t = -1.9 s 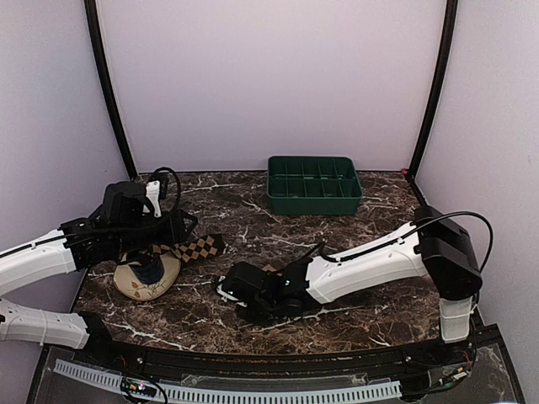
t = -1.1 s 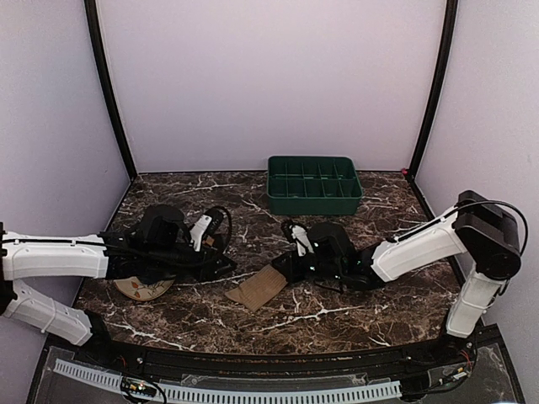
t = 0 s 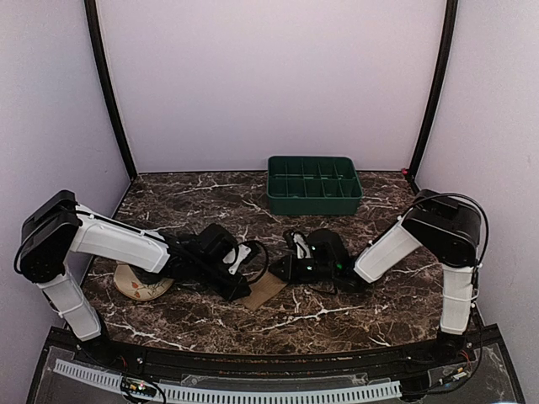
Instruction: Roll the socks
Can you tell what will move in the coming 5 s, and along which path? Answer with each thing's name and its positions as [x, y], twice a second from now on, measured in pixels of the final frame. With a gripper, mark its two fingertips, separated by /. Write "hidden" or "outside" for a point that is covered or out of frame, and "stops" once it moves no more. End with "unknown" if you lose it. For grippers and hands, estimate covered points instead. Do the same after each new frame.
robot's left gripper: [245, 291]/[249, 293] [243, 292]/[246, 294] [241, 295]/[245, 297] [238, 276]/[250, 279] [205, 262]/[222, 265] [187, 262]/[204, 263] [186, 262]/[203, 264] [186, 262]/[203, 264] [191, 262]/[209, 267] [211, 271]/[226, 280] [238, 291]/[250, 308]
robot's right gripper: [270, 268]/[271, 269] [271, 263]/[273, 264] [273, 253]/[279, 252] [267, 245]/[277, 238] [244, 289]/[254, 276] [248, 311]/[255, 296] [252, 311]/[257, 297] [255, 302]/[257, 298] [259, 305]/[259, 305] [269, 306]/[269, 306] [272, 302]/[272, 302]

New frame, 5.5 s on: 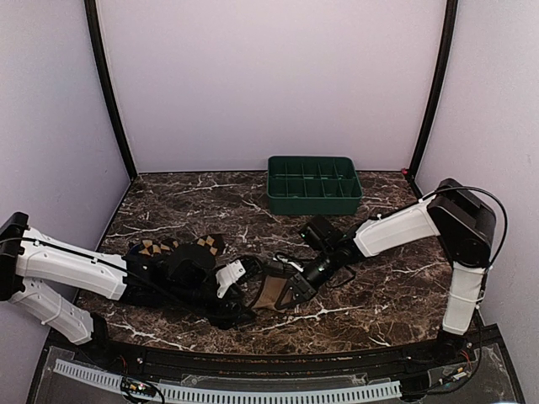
tan ribbed sock: [273, 292] [273, 294] [273, 295] [275, 298] [279, 301] [282, 305] [283, 305] [284, 304] [281, 300] stops
robot's left gripper: [244, 296]/[256, 317] [257, 301]/[265, 326] [259, 304]/[264, 319] [260, 307]/[262, 315] [262, 312]/[263, 315] [271, 322]/[271, 324] [266, 326]/[267, 328] [270, 320]/[271, 321] [266, 314]/[266, 314] [266, 313]/[266, 313] [262, 312]/[262, 312]
robot's right gripper: [278, 307]/[278, 307] [279, 309]/[279, 309] [280, 309]/[280, 309] [281, 309]/[281, 309] [283, 312]/[283, 312] [294, 321]/[296, 320] [293, 313]/[297, 310] [301, 305]/[307, 300] [305, 314]/[312, 305] [301, 323]/[306, 310] [286, 333]/[289, 316]

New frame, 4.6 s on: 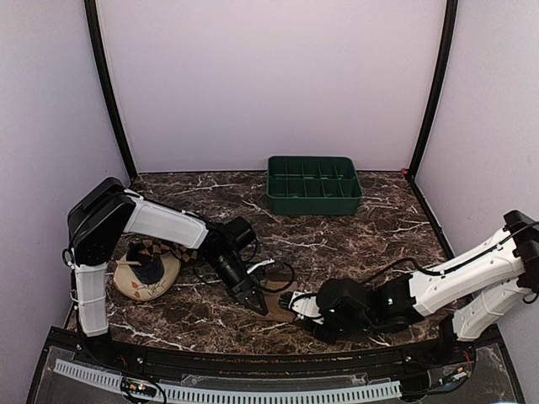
tan ribbed sock: [280, 299] [280, 299] [280, 299] [280, 297] [279, 297] [278, 298] [279, 299] [285, 300] [287, 304] stops
robot's left gripper: [264, 313]/[265, 313] [262, 310]/[262, 310] [262, 309]/[262, 309] [261, 309]/[262, 309] [261, 306]/[264, 306] [253, 279]/[260, 282] [244, 270]/[252, 277] [256, 286]/[262, 300] [268, 300]/[270, 320] [273, 304]/[272, 325] [275, 307]/[273, 324]
robot's right gripper: [297, 325]/[303, 311] [285, 333]/[287, 316] [281, 331]/[282, 316] [278, 320]/[279, 312] [279, 319]/[279, 317] [279, 317]/[279, 316] [283, 315]/[283, 314] [290, 316]/[291, 315] [291, 318]/[291, 318] [292, 320]/[292, 320] [293, 322]/[293, 322]

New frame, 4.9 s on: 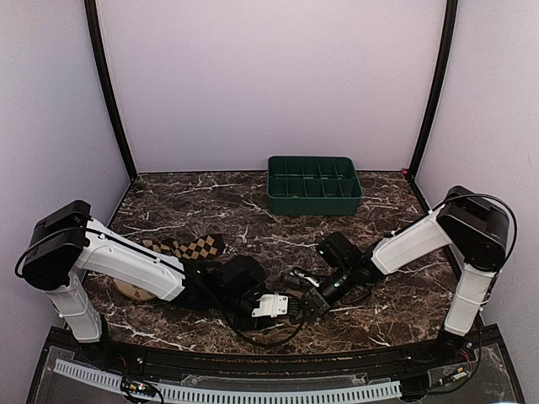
tan ribbed sock: [289, 306] hidden [292, 307] [297, 309] [302, 313] [306, 314] [307, 313] [307, 313] [307, 312] [307, 310] [306, 307]
robot's left gripper: [274, 306]/[273, 324] [278, 312]/[276, 323] [281, 319]/[281, 322] [282, 323]/[281, 326] [288, 326]/[287, 329] stops
robot's right gripper: [292, 321]/[292, 321] [293, 324]/[293, 324] [294, 325]/[294, 325] [303, 318]/[306, 317] [317, 305]/[321, 305] [334, 295]/[339, 293] [331, 313]/[338, 307] [314, 324]/[322, 312] [303, 334]/[312, 318] [300, 336]/[308, 318] [303, 329]/[308, 317]

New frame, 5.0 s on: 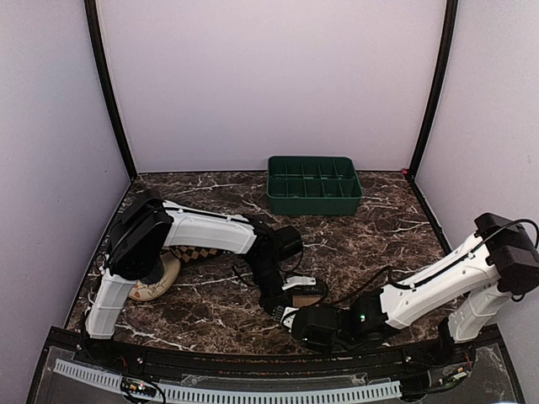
tan ribbed sock: [306, 307] hidden hidden hidden hidden [293, 307] stops
robot's left gripper: [290, 326]/[290, 327] [288, 321]/[288, 326] [280, 316]/[282, 323] [270, 312]/[273, 319] [258, 302]/[261, 310] [256, 291]/[260, 300] [266, 298]/[270, 313] [276, 302]/[278, 322] [283, 309]/[282, 330] [285, 308]/[282, 327] [286, 304]/[284, 322]
robot's right gripper: [303, 329]/[308, 317] [304, 324]/[305, 322] [301, 324]/[302, 322] [300, 323]/[301, 322] [299, 323]/[300, 321] [299, 321]/[300, 320] [298, 318]/[299, 317] [298, 323]/[298, 322] stops

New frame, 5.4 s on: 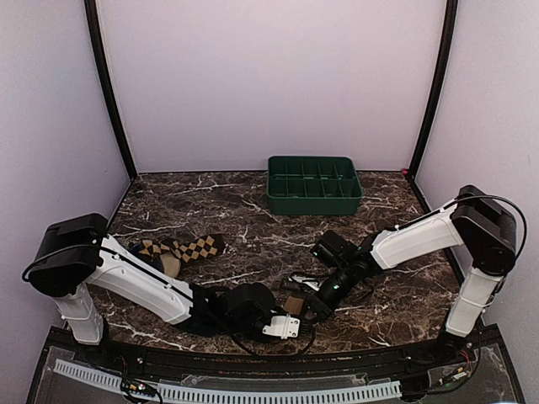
tan ribbed sock: [292, 307] [292, 307] [290, 302] [290, 303] [289, 304] [288, 301] [286, 298] [285, 296] [284, 295] hidden hidden
robot's left gripper: [286, 311]/[285, 319] [286, 317]/[285, 321] [277, 309]/[276, 313] [277, 315]/[277, 319] [272, 314]/[272, 317] [271, 311]/[271, 312] [271, 312]/[271, 314] [270, 312]/[270, 314] [270, 311]/[270, 312] [265, 300]/[267, 304] [253, 299]/[255, 303]
robot's right gripper: [299, 325]/[299, 325] [298, 325]/[302, 322] [302, 316]/[309, 312] [310, 297]/[318, 291] [310, 298]/[320, 289] [303, 317]/[312, 303] [290, 323]/[296, 306] [289, 324]/[293, 306] [290, 313]/[291, 307] [289, 311]/[289, 309] [286, 309]/[287, 307]

